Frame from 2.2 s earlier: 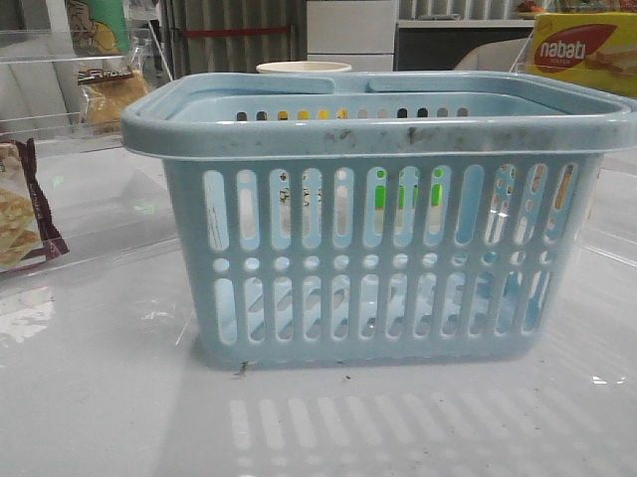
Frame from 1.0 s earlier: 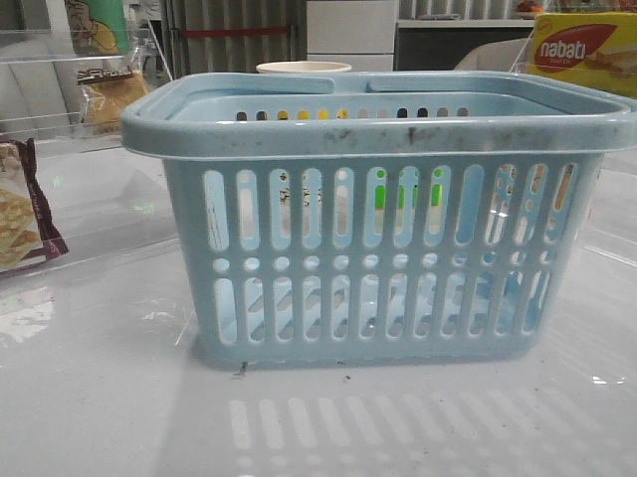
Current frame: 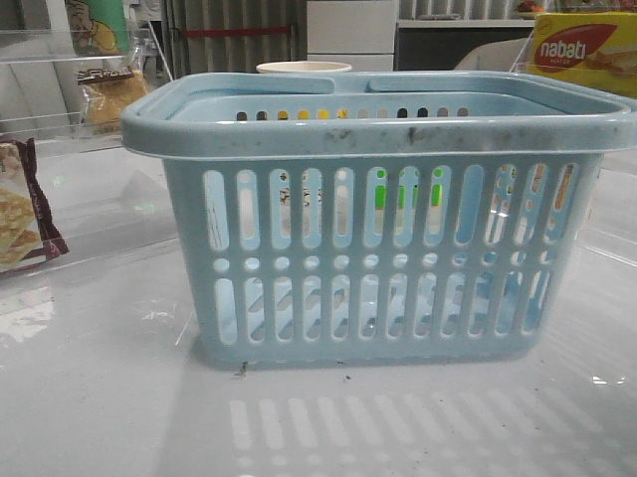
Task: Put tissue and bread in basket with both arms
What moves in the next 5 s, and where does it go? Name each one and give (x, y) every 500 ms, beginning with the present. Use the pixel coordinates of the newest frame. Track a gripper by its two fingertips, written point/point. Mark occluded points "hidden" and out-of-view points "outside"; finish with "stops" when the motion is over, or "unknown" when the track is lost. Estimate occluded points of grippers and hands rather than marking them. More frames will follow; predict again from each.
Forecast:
black tissue pack: hidden hidden hidden hidden hidden hidden hidden hidden (418, 78) (438, 218) (454, 292)
robot's right gripper: outside outside outside outside outside outside outside outside (485, 36)/(521, 38) (448, 74)/(507, 74) outside

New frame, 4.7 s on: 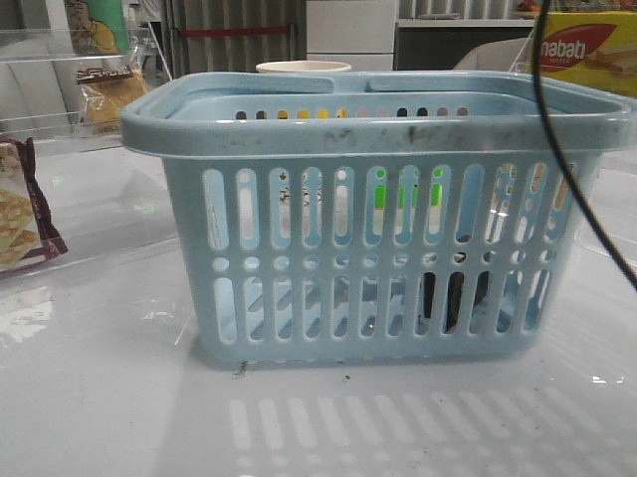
bread in clear wrapper: (112, 98) (112, 98) (112, 98) (112, 98) (111, 96) (104, 77) (88, 3) (249, 3) (297, 251) (304, 259) (307, 261)
robot's left gripper: outside outside outside/(20, 35) (34, 49)/(98, 54) (75, 94)/(130, 99) (90, 99)/(115, 101) outside outside (287, 40)/(326, 42) outside outside

